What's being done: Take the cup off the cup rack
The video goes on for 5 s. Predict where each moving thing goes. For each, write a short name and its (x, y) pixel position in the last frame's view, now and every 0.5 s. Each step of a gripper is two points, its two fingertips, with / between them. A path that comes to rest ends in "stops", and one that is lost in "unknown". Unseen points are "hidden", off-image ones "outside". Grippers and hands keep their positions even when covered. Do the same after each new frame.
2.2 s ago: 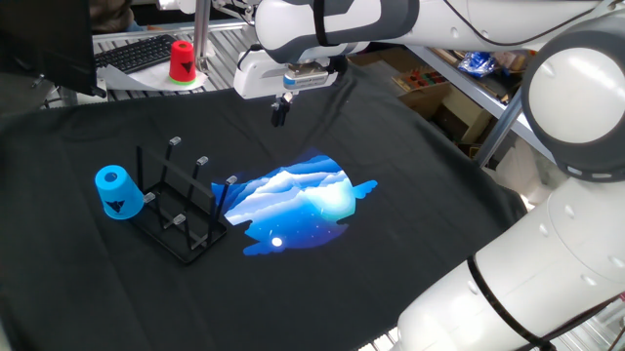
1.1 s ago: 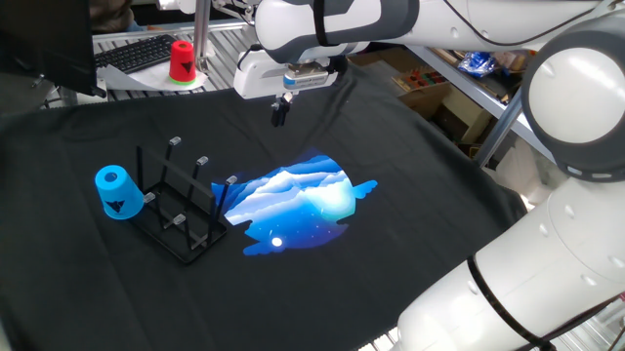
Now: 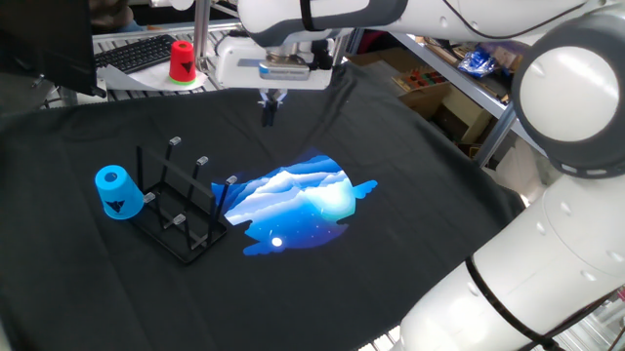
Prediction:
gripper: (271, 127)/(271, 127) (260, 124)/(260, 124) (260, 124)/(260, 124) (258, 124)/(258, 124) (258, 123)/(258, 123) (258, 124)/(258, 124) (251, 126)/(251, 126) (226, 136)/(226, 136) (201, 149)/(201, 149) (190, 153)/(190, 153) (190, 153)/(190, 153)

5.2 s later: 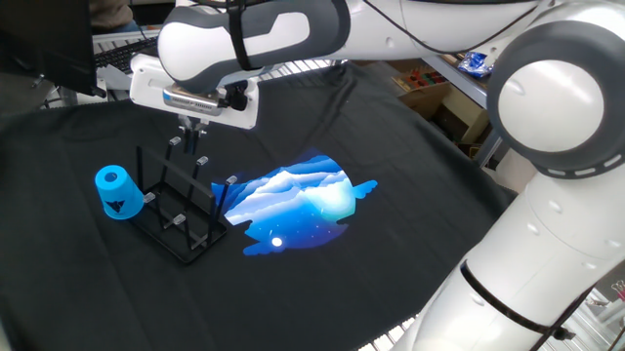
gripper: (191, 153)/(191, 153) (191, 153)/(191, 153) (190, 154)/(190, 154) (184, 156)/(184, 156) (159, 162)/(159, 162) (145, 166)/(145, 166) stops

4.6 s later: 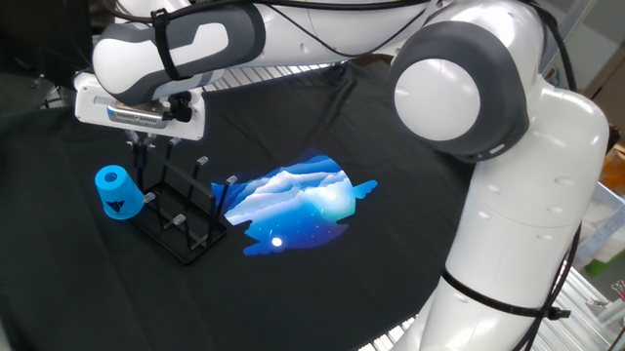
gripper: (141, 168)/(141, 168) (141, 168)/(141, 168) (141, 168)/(141, 168) (150, 169)/(131, 167) (163, 173)/(116, 164) (157, 175)/(111, 163) (147, 178)/(101, 166) (136, 180)/(90, 168) (134, 180)/(89, 168) (136, 180)/(90, 169) (138, 183)/(93, 172)

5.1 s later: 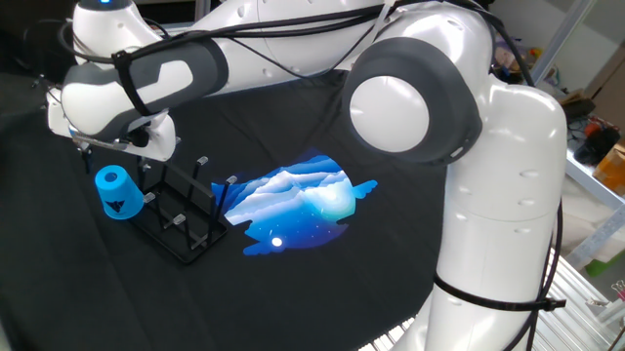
blue plastic cup: (119, 193) (119, 193) (119, 193) (119, 193) (117, 193) (117, 193) (120, 186) (124, 175) (129, 170) (132, 168) (134, 168)
gripper: (139, 184)/(94, 174) (138, 187)/(93, 176) (136, 188)/(92, 178) (136, 189)/(92, 178) (136, 189)/(92, 178) (136, 189)/(92, 178) (130, 181)/(102, 174) (135, 166)/(107, 159) (140, 161)/(112, 155) (147, 157)/(118, 151) (147, 159)/(118, 153)

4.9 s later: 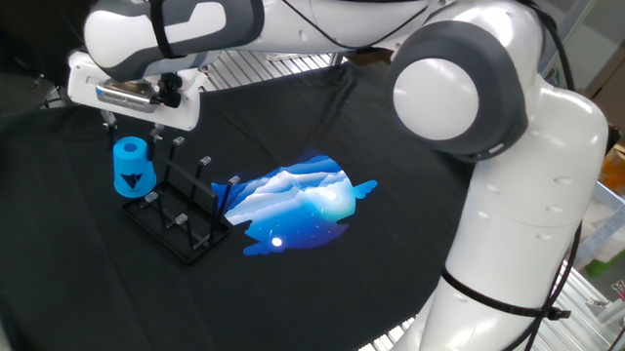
blue plastic cup: (134, 168) (135, 167) (135, 164) (135, 165) (140, 150) (159, 130) (183, 116) (198, 111) (204, 110) (204, 110) (214, 108)
gripper: (147, 159)/(118, 152) (147, 159)/(118, 151) (148, 157)/(119, 149) (148, 157)/(119, 148) (152, 144)/(122, 135) (179, 117)/(149, 109) (206, 101)/(177, 96) (216, 98)/(188, 95) (219, 99)/(191, 95) (219, 100)/(192, 94) (230, 97)/(202, 91)

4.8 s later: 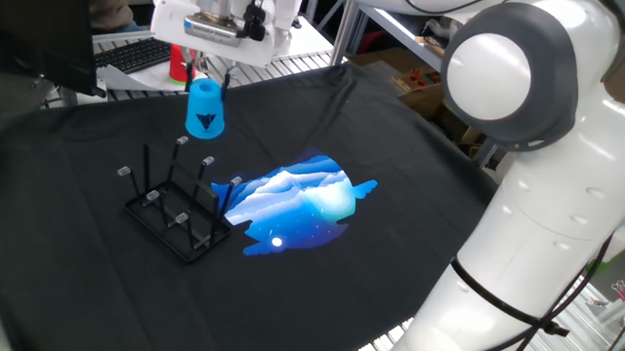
blue plastic cup: (205, 110) (228, 105) (239, 107) (244, 120) (238, 138) (228, 152) (226, 157) (227, 159) (226, 163) (224, 167) (223, 168)
gripper: (220, 100)/(193, 93) (239, 94)/(213, 89) (259, 91)/(235, 89) (261, 110)/(238, 109) (252, 130)/(229, 130) (243, 144)/(220, 143) (240, 149)/(217, 149) (240, 151)/(218, 152) (240, 153)/(218, 153) (240, 153)/(218, 153) (247, 152)/(212, 153)

